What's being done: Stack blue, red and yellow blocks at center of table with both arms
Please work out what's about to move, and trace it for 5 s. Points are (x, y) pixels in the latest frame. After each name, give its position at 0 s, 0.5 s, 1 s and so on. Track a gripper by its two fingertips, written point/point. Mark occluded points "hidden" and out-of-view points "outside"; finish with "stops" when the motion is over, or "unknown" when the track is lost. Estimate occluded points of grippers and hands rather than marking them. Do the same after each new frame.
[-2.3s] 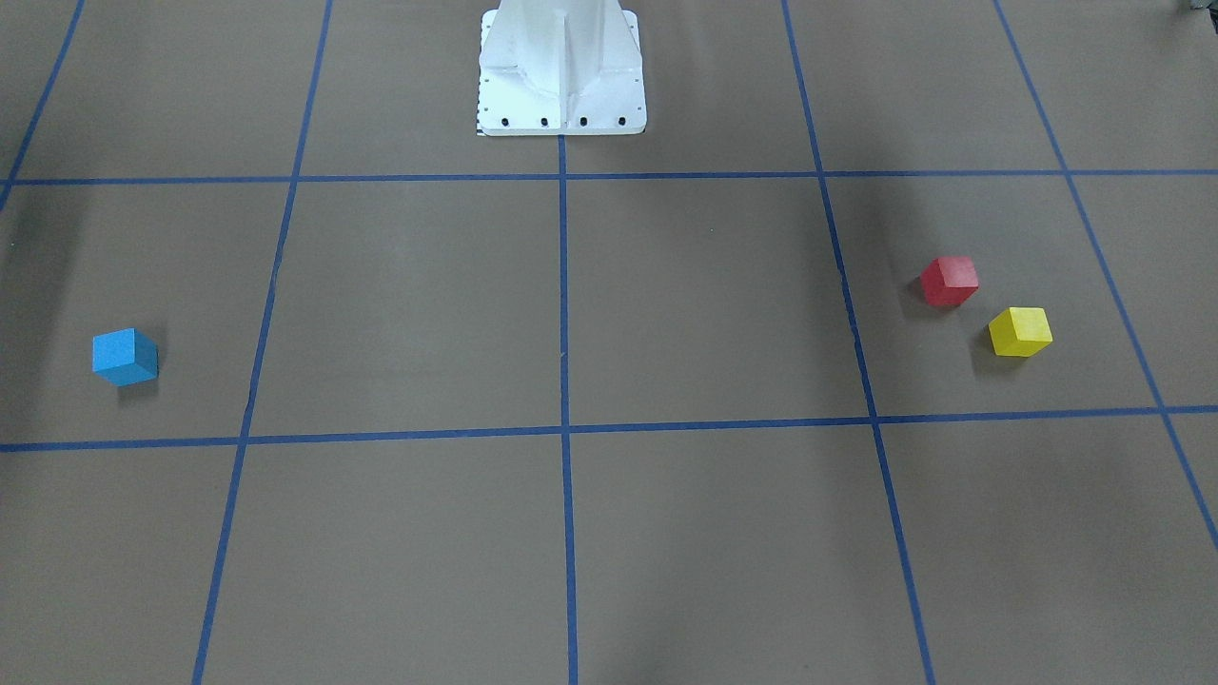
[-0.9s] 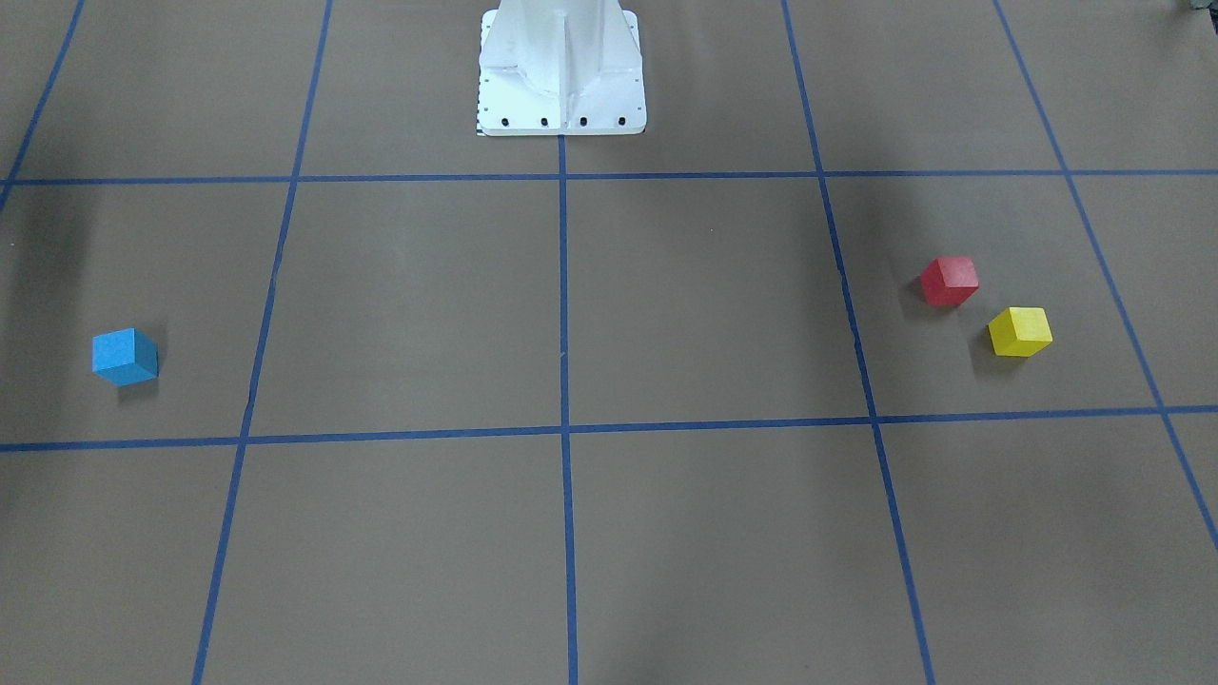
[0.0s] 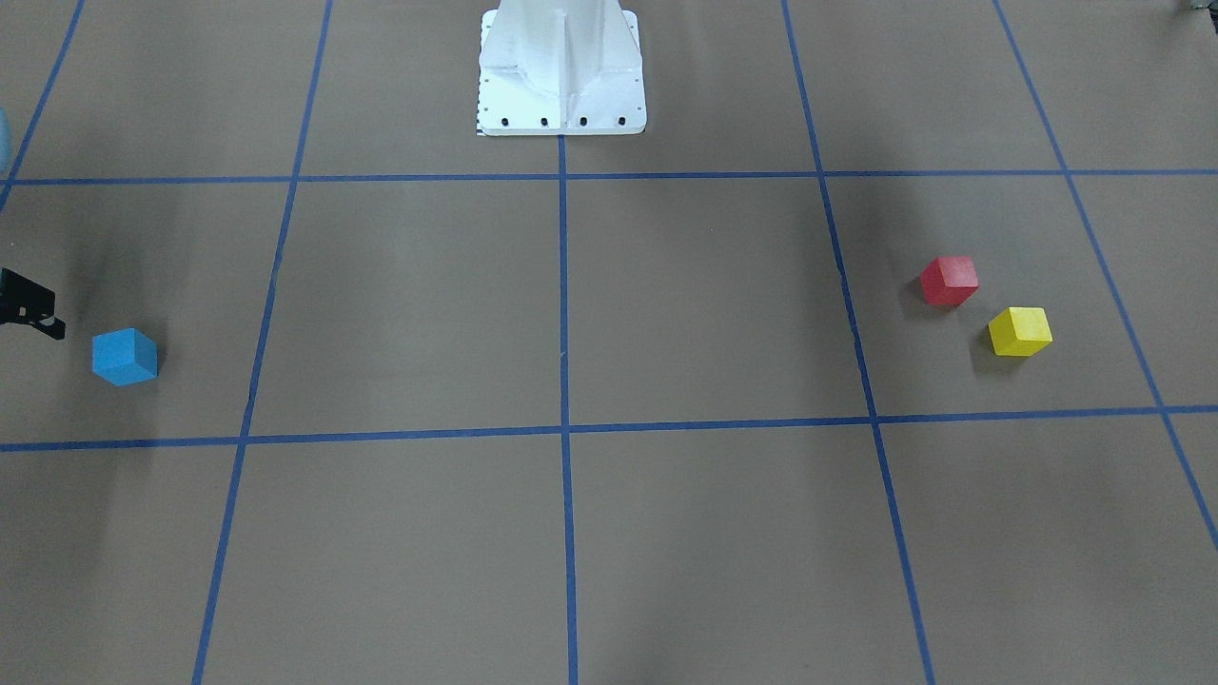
blue block: (126, 356) (126, 356) (126, 356) (127, 357) (153, 375) (200, 387) (347, 370) (493, 352) (537, 346) (548, 344) (559, 341)
robot's right gripper: (60, 332)/outside (112, 347)/(38, 364) (141, 345)/(69, 362) (154, 350)/(88, 365) (157, 365)/(117, 375) (218, 391)/(176, 404) (405, 392)/(362, 398) (539, 354)/(498, 356) (573, 355)/(535, 356) (581, 349)/(543, 351) (596, 348)/(542, 348)

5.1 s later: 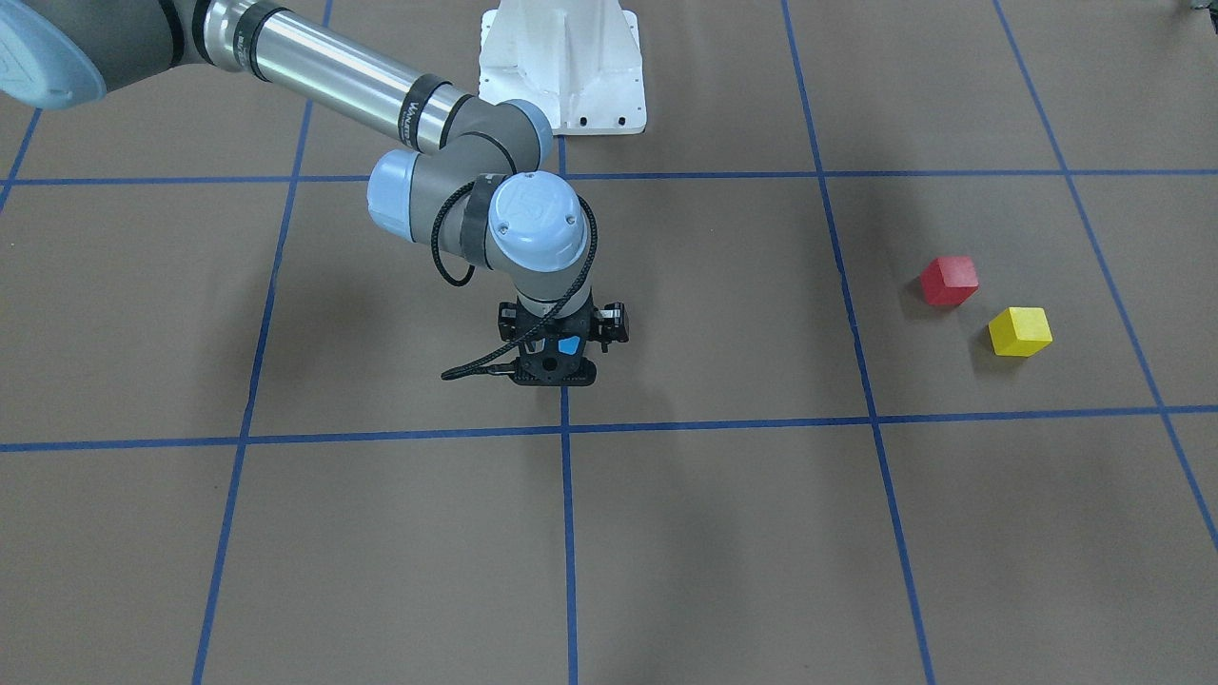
robot's left gripper: outside outside (1162, 280)/(1085, 282) (1024, 275)/(959, 279) (1001, 278)/(939, 282) (995, 280)/(933, 284) (988, 283)/(927, 287) (970, 291)/(931, 293) (958, 293)/(922, 295) (884, 314)/(843, 317) (764, 324)/(719, 326)
robot's right gripper: (601, 347)/(540, 347) (577, 366)/(504, 368) (396, 428)/(316, 438) (272, 455)/(185, 470) (256, 457)/(170, 472) (255, 457)/(168, 472) (253, 457)/(167, 472) (250, 456)/(165, 471) (245, 456)/(159, 470) (193, 462)/(105, 476) (104, 453)/(17, 467)

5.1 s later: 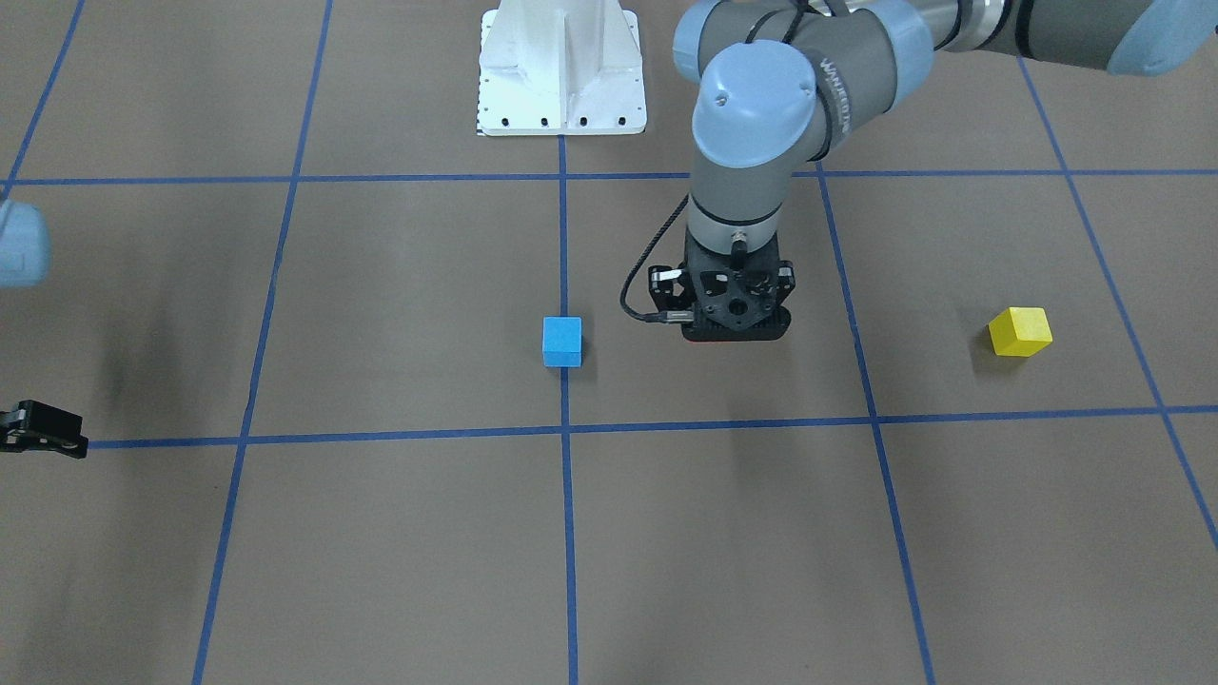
robot's left gripper: (738, 328)/(693, 330) (652, 343)/(608, 344) (614, 333)/(572, 334) (589, 328)/(547, 328) (584, 336)/(543, 335) (584, 339)/(543, 338) (582, 340)/(541, 338) (588, 338)/(538, 337) (596, 334)/(524, 332) (661, 335)/(582, 333) (902, 325)/(826, 317)
robot's right gripper: (86, 450)/outside (33, 443)/outside stops

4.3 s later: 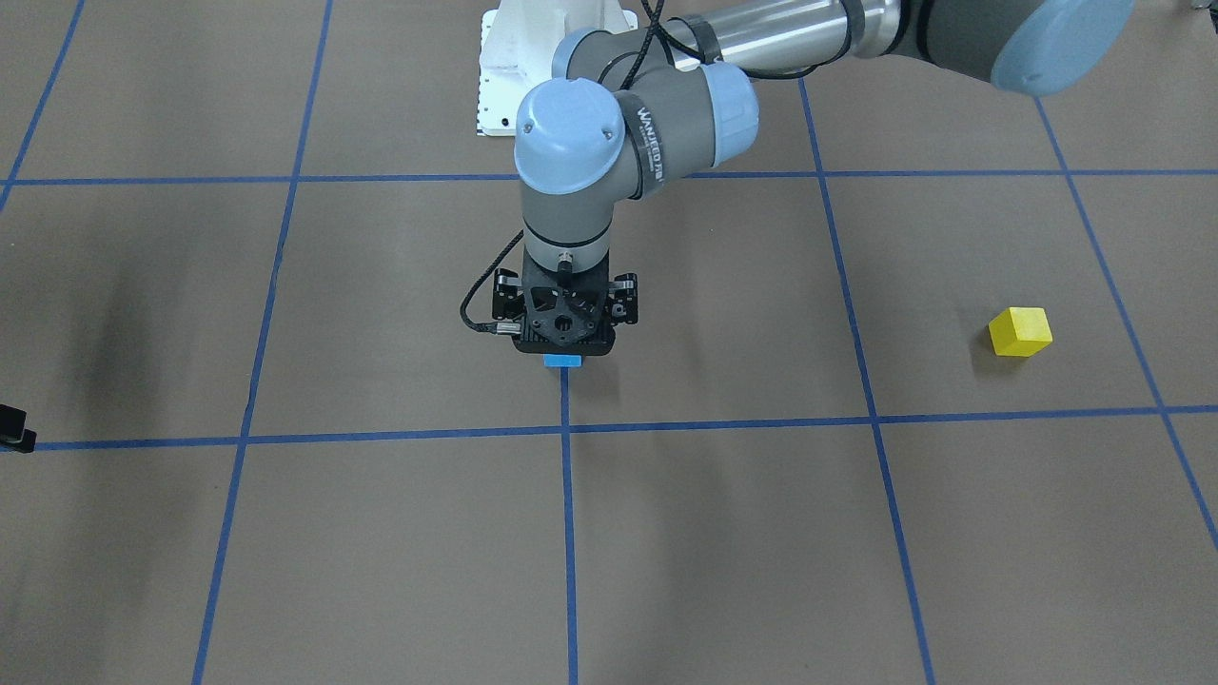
robot's left gripper: (607, 337)/(531, 334) (805, 324)/(728, 317) (1008, 326)/(933, 317) (1055, 332)/(986, 323) (1065, 340)/(997, 331) stops

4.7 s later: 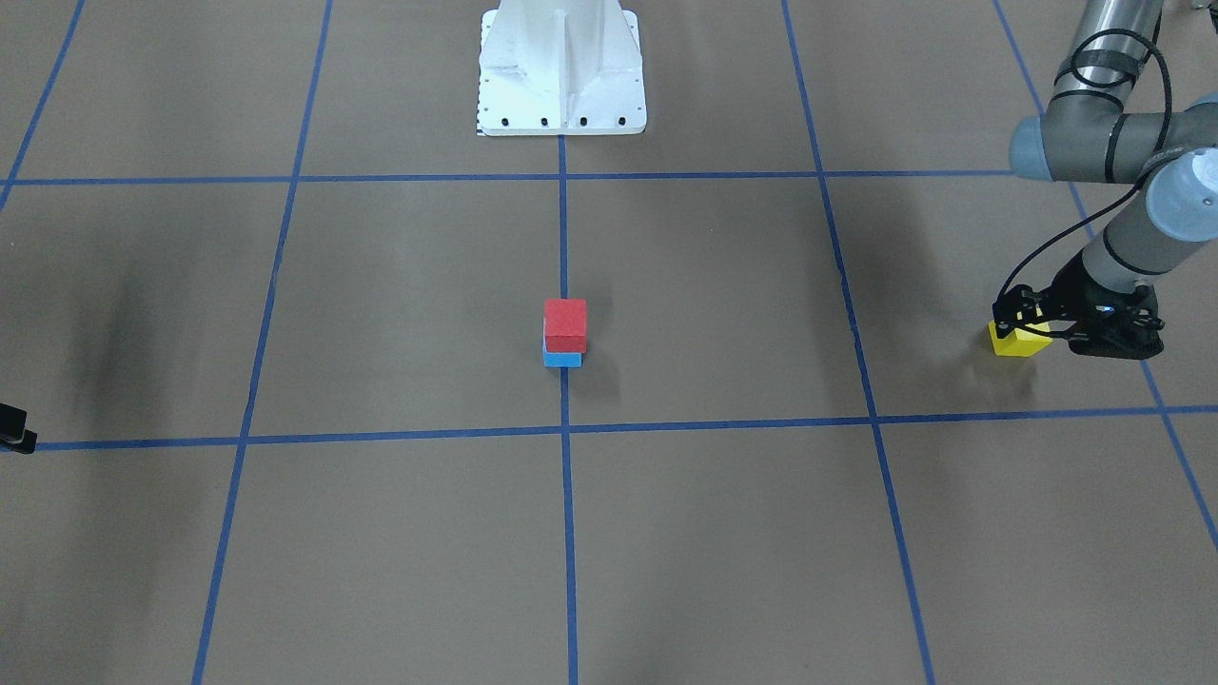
yellow block: (1020, 331) (1020, 331) (1020, 331) (1020, 331) (1020, 331) (1020, 331) (1021, 330) (1022, 327) (1002, 319) (899, 287) (797, 256)
robot's left gripper: (1067, 340)/(1001, 334) (1065, 340)/(999, 334) (1061, 339)/(996, 333) (1057, 336)/(992, 330) (1050, 328)/(987, 322) (1048, 328)/(986, 321) (1041, 337)/(979, 330) (1038, 338)/(985, 332) (1033, 320)/(997, 316) (1005, 270)/(968, 268) (831, 266)/(789, 270)

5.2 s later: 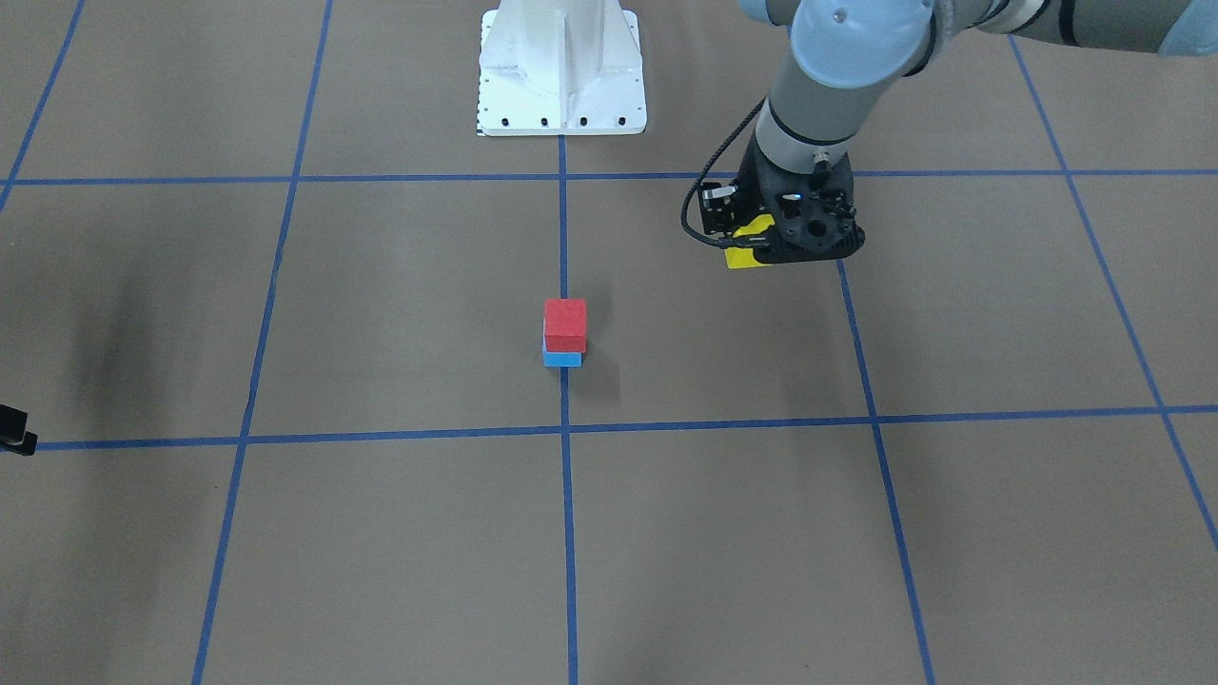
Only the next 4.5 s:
yellow block: (750, 242) (658, 256) (576, 270) (570, 287) (563, 304) stops
robot's left gripper: (771, 242)/(727, 246) (656, 236)/(611, 240) (596, 293)/(551, 296) (587, 312)/(544, 314) (586, 311)/(544, 313) (585, 309)/(542, 310) (598, 302)/(525, 304) (634, 290)/(553, 292) (898, 261)/(818, 256) outside/(1153, 291)
robot's right gripper: (30, 446)/outside (30, 446)/outside (29, 447)/outside (29, 447)/outside (28, 447)/outside (29, 447)/outside (28, 448)/outside (33, 447)/outside (28, 454)/outside outside

